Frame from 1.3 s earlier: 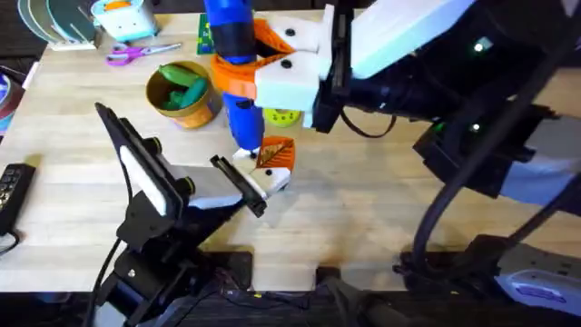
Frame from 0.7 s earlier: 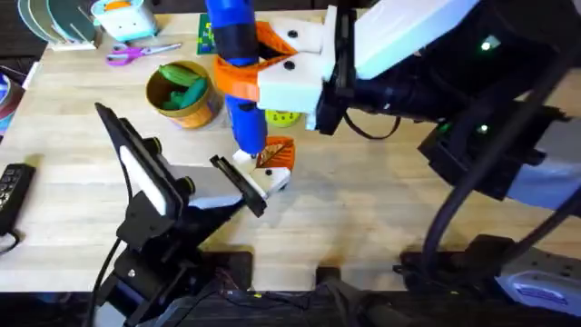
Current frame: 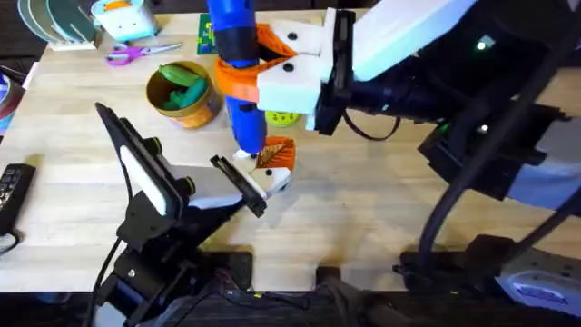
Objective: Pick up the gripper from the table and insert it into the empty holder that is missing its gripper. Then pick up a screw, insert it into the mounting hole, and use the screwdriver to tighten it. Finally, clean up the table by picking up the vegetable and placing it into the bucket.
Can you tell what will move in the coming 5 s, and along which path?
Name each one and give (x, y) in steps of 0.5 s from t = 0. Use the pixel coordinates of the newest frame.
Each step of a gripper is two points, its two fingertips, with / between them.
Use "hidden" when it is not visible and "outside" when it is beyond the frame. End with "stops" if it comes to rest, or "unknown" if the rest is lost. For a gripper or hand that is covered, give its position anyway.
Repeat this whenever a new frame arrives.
blue electric screwdriver: (240, 68) (240, 41) (328, 44) (400, 74) hidden hidden (378, 81) stops
left gripper: (291, 138)/(294, 141) (291, 138)/(294, 141) (291, 138)/(294, 141) (291, 138)/(294, 141) (291, 138)/(294, 141) (288, 134)/(298, 144) (265, 121)/(307, 152) (234, 128)/(281, 139) (238, 139)/(286, 150) (243, 138)/(291, 151) (247, 148)/(295, 158)
right gripper: (215, 67)/(221, 45) (212, 37)/(221, 12) (310, 24)/(318, 11) (379, 73)/(387, 56) (360, 90)/(367, 63) (352, 88)/(374, 39) (364, 38)/(392, 0) (363, 34)/(391, 0) stops

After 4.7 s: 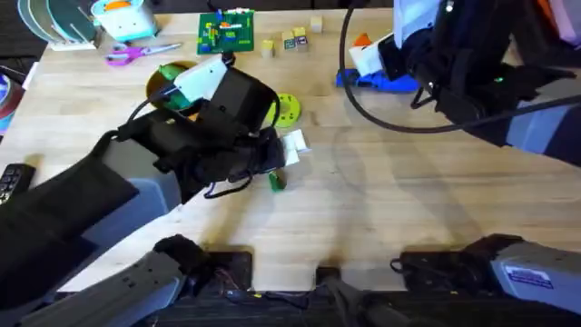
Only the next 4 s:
green toy asparagus bundle: (273, 171) (273, 171) (273, 171) (273, 171) (271, 151) (222, 107) (180, 88) (165, 91) (161, 91)
left gripper: (245, 141)/(293, 153) (248, 153)/(296, 161) (249, 158)/(297, 163) (262, 165)/(283, 165) (265, 148)/(276, 147) (220, 101)/(219, 105) (183, 77)/(167, 90) (174, 71)/(145, 94) (185, 49)/(135, 90)
right gripper: (363, 33)/(391, 0) (363, 31)/(391, 0) (363, 31)/(391, 0) (363, 37)/(391, 1) (363, 40)/(391, 1) (363, 40)/(391, 1) (363, 40)/(391, 1) (363, 41)/(392, 2) (364, 46)/(397, 6)

